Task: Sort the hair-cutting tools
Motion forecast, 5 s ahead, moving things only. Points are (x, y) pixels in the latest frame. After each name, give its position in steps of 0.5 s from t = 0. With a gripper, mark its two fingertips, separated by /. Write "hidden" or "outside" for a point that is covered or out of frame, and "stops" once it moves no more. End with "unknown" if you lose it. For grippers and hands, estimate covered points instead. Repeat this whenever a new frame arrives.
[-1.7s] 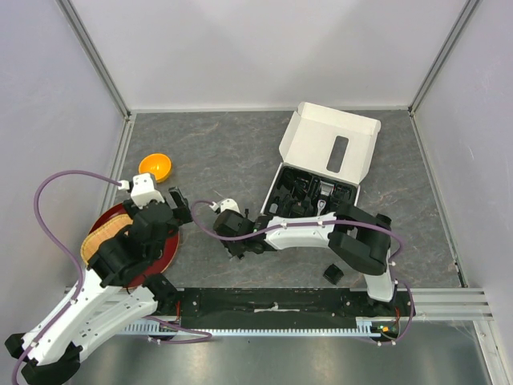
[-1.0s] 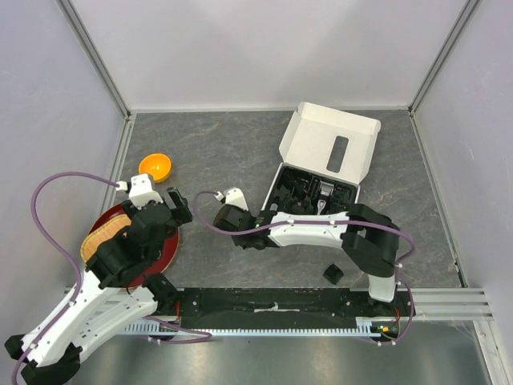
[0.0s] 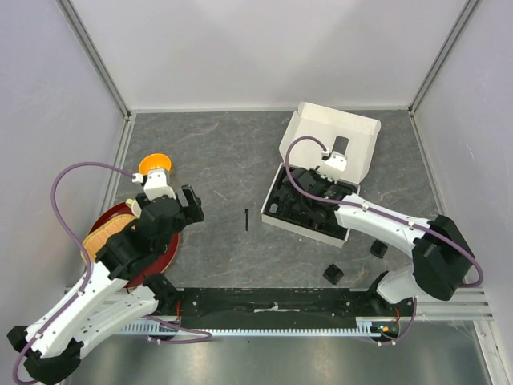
robot's left gripper: (171, 204)/(199, 199) (174, 205)/(202, 200) (185, 202)/(213, 201) (192, 202)/(219, 203) (193, 202)/(220, 203) (193, 202)/(220, 203) (193, 202)/(220, 203) (193, 202)/(220, 203) (193, 202)/(220, 203) (199, 204)/(226, 207) (208, 209)/(233, 213)
robot's right gripper: (317, 185)/(318, 185) (326, 182)/(327, 183) (320, 183)/(321, 183) (318, 182)/(319, 183) (311, 181)/(319, 184) (310, 177)/(316, 180) (313, 185)/(315, 186) (315, 186)/(316, 186) (309, 177)/(321, 181) (310, 198)/(330, 198) (317, 241)/(339, 240)

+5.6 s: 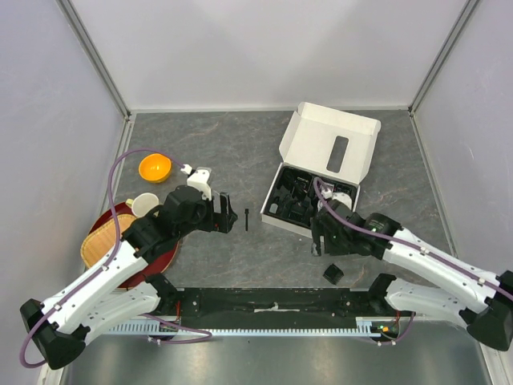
robot's left gripper: (211, 211)/(236, 215) (182, 211)/(210, 209) (172, 214)/(196, 207) (173, 215)/(196, 208) (171, 215)/(195, 207) (172, 215)/(195, 207) (173, 215)/(197, 208) stops
robot's right gripper: (313, 250)/(336, 249) (252, 233)/(264, 233) (237, 220)/(245, 220) (247, 217)/(254, 218) (248, 218)/(251, 218) (249, 217)/(249, 217) (248, 202)/(248, 202) (273, 191)/(273, 191) (286, 198)/(286, 198) (288, 198)/(288, 198) (288, 202)/(288, 202)

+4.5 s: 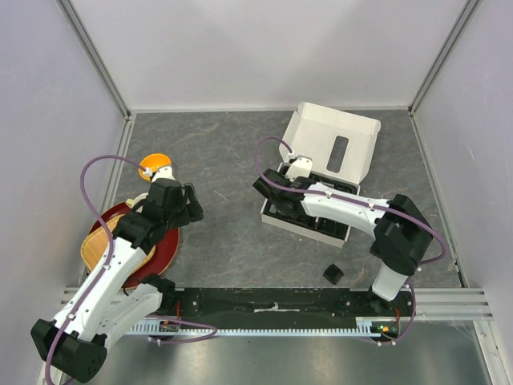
robot's left gripper: (177, 216)/(200, 209) (177, 216)/(200, 209) (177, 216)/(200, 209) (177, 216)/(200, 209) (178, 216)/(201, 209) (178, 216)/(201, 209) (178, 216)/(201, 209) (178, 216)/(201, 210) (178, 216)/(202, 210) (179, 216)/(202, 209) (198, 218)/(221, 215)
robot's right gripper: (288, 199)/(288, 199) (288, 202)/(288, 202) (287, 203)/(287, 203) (287, 203)/(287, 203) (286, 203)/(290, 204) (289, 200)/(289, 200) (289, 198)/(289, 198) (288, 198)/(288, 198) (288, 199)/(288, 199) (285, 191)/(287, 192) (303, 189)/(313, 192)

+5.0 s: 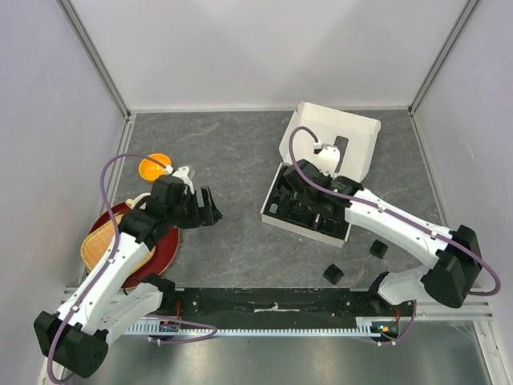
black comb attachment: (333, 274) (333, 274) (333, 274) (333, 274) (332, 274) (332, 274) (330, 274) (328, 271) (323, 249) (324, 225) (331, 215)
robot's left gripper: (198, 218)/(220, 215) (241, 235)/(258, 239) (243, 233)/(261, 237) (239, 228)/(258, 232) (235, 226)/(255, 230) (233, 226)/(253, 230) stops
robot's right gripper: (302, 189)/(312, 191) (323, 218)/(344, 224) (328, 246)/(351, 260) (326, 256)/(348, 274) (324, 256)/(343, 273) (325, 261)/(348, 278) (318, 264)/(339, 278) (323, 267)/(335, 275) (320, 246)/(332, 253) (325, 213)/(338, 219) (327, 213)/(340, 219)

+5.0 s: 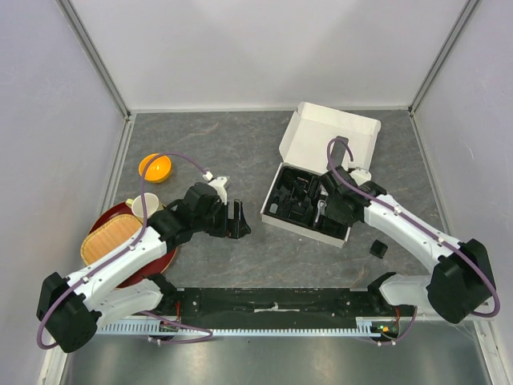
white hair clipper kit box: (319, 174) (319, 174) (319, 174) (319, 175) (319, 175) (319, 175) (319, 175) (319, 175) (315, 172) (301, 164) (287, 156)
black comb attachment: (297, 211) (297, 211) (297, 211) (299, 213) (299, 213) (299, 213) (299, 213) (299, 213) (293, 209) (273, 197) (262, 190)
thin black cleaning brush: (285, 205) (285, 205) (285, 205) (286, 206) (286, 206) (286, 206) (286, 206) (286, 206) (280, 202) (262, 190) (251, 184)
black comb attachment: (332, 214) (333, 221) (333, 222) (335, 224) (337, 225) (337, 225) (337, 225) (337, 225) (330, 222) (308, 213) (298, 203)
robot's left gripper: (229, 227)/(249, 230) (229, 227)/(250, 230) (229, 227)/(249, 230) (228, 227)/(249, 230) (228, 227)/(249, 230) (228, 227)/(249, 229) (226, 226)/(248, 229) (223, 225)/(245, 227) (223, 215)/(246, 218) (223, 204)/(245, 205) (217, 203)/(239, 203)
robot's right gripper: (328, 214)/(340, 220) (329, 221)/(342, 226) (329, 220)/(342, 226) (326, 218)/(345, 226) (333, 217)/(342, 220) (335, 221)/(341, 223) (336, 211)/(345, 214) (373, 204)/(385, 211) (352, 213)/(362, 219) (334, 193)/(345, 197) (326, 169)/(337, 173)

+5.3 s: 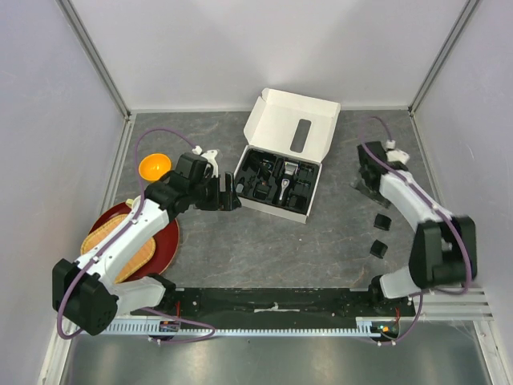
black comb attachment: (378, 249) (378, 249) (375, 247) (372, 245) (368, 243) (359, 235) (339, 215) (314, 192) (301, 186) stops
robot's right gripper: (362, 189)/(382, 202) (376, 227)/(395, 247) (368, 234)/(387, 254) (369, 234)/(381, 247) (366, 233)/(375, 244) (357, 225)/(365, 235) (340, 204)/(349, 213) (313, 182)/(322, 190) (297, 180)/(306, 187) stops

